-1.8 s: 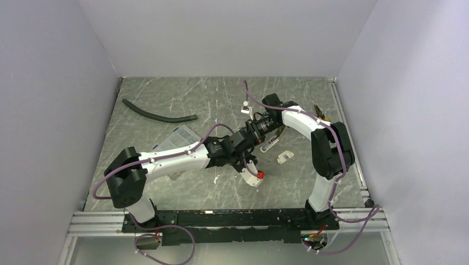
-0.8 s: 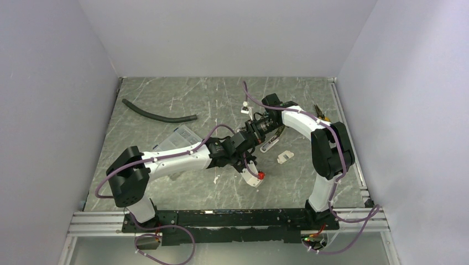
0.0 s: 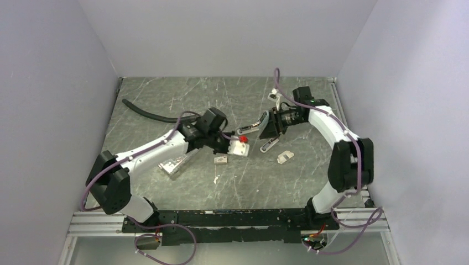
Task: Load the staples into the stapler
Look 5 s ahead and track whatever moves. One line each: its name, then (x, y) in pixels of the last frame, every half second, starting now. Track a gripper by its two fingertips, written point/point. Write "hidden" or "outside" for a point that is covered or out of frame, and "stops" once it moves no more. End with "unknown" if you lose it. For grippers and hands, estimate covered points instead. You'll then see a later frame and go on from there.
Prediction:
silver staple strip: hidden hidden (256, 129) (259, 124) (259, 125) (258, 126) (258, 127) (257, 129) (254, 133) (253, 136) (252, 138)
robot's left gripper: (236, 149)/(235, 150) (248, 138)/(248, 139) (256, 127)/(256, 128) (258, 124)/(258, 125) (258, 124)/(258, 125) (258, 124)/(258, 125) (258, 124)/(258, 125) (257, 125)/(257, 127) (254, 127)/(255, 130) (249, 123)/(250, 127) (227, 105)/(234, 116)
robot's right gripper: (259, 137)/(262, 135) (256, 138)/(258, 131) (255, 140)/(258, 130) (253, 136)/(254, 128) (254, 131)/(255, 127) (254, 130)/(254, 128) (254, 130)/(254, 129) (254, 132)/(254, 131) (254, 135)/(254, 134) stops

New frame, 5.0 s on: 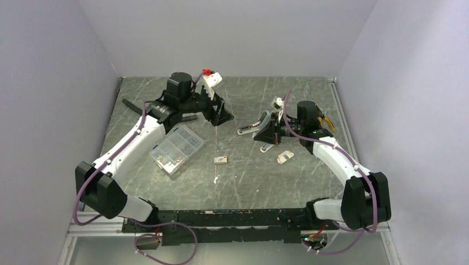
silver staple strip: (252, 138) (251, 138) (250, 134) (249, 134) (248, 137) (247, 146) (247, 151) stops
robot's left gripper: (225, 103)/(234, 117) (217, 105)/(228, 117) (226, 102)/(235, 110) (241, 118)/(245, 123) (246, 124)/(249, 129) (248, 122)/(250, 130) (249, 137)/(248, 145) (249, 139)/(248, 146) (248, 144)/(247, 149) (248, 147)/(247, 150) (247, 149)/(247, 150)
robot's right gripper: (254, 138)/(254, 137) (252, 138)/(253, 137) (251, 133)/(252, 132) (251, 132)/(251, 132) (250, 135)/(250, 135) (248, 144)/(249, 144) (247, 151)/(247, 151) stops

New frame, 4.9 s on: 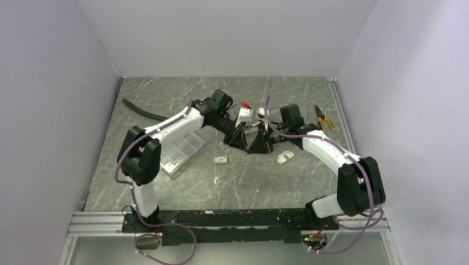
silver staple strip: (247, 152) (248, 146) (248, 130) (249, 118) (250, 119) (250, 119) (251, 120) (251, 122) (251, 125) (251, 127) (251, 134)
robot's left gripper: (248, 149)/(247, 150) (247, 143)/(247, 143) (248, 129)/(248, 129) (249, 118)/(249, 119) (249, 119)/(249, 119) (250, 120)/(250, 120) (250, 120)/(251, 120) (251, 121)/(251, 121) (251, 121)/(251, 122) (249, 124)/(251, 127) (250, 123)/(250, 129)
robot's right gripper: (247, 152)/(247, 151) (249, 150)/(250, 146) (255, 131)/(258, 126) (255, 123)/(257, 119) (253, 123)/(254, 120) (252, 122)/(253, 121) (252, 122)/(252, 120) (252, 122)/(252, 121) (252, 122)/(252, 122) (252, 126)/(252, 126) (253, 135)/(253, 135)

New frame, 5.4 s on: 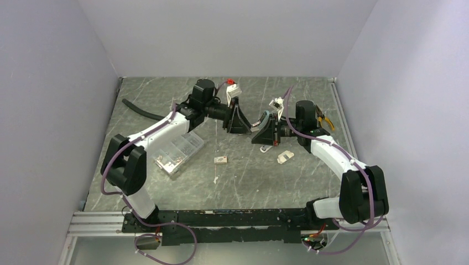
silver staple strip: (251, 138) (251, 141) (251, 142) (251, 142) (251, 142) (251, 142) (250, 140) (243, 128) (242, 125) stops
robot's left gripper: (251, 127)/(251, 133) (249, 135)/(250, 139) (249, 138)/(250, 140) (250, 139)/(250, 141) (250, 140)/(250, 141) (250, 140)/(250, 140) (247, 137)/(247, 138) (241, 129)/(241, 129) (240, 123)/(241, 123) stops
robot's right gripper: (252, 140)/(252, 140) (252, 142)/(252, 141) (252, 142)/(252, 141) (252, 142)/(252, 141) (252, 142)/(252, 142) (252, 142)/(252, 140) (260, 133)/(262, 129) (267, 129)/(270, 123) stops

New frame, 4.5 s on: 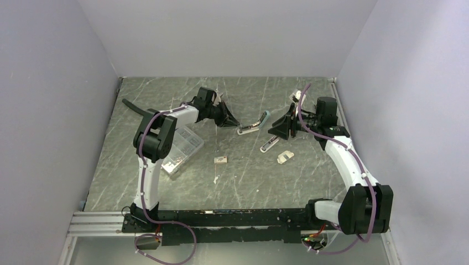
light blue stapler: (254, 125) (254, 125) (254, 125) (254, 126) (251, 129) (244, 137) stops
silver staple strip: (241, 125) (241, 122) (241, 124) (240, 124) (238, 126) (238, 130) (239, 134) stops
robot's left gripper: (239, 125)/(239, 124) (239, 122)/(240, 122) (239, 123)/(240, 122) (239, 123)/(239, 122) (236, 125)/(236, 124) (236, 129)/(236, 128) (237, 132)/(237, 132) (237, 134)/(237, 134) stops
robot's right gripper: (269, 130)/(272, 125) (270, 128)/(275, 123) (263, 120)/(275, 114) (260, 115)/(272, 112) (260, 119)/(264, 118) (253, 127)/(258, 126) stops

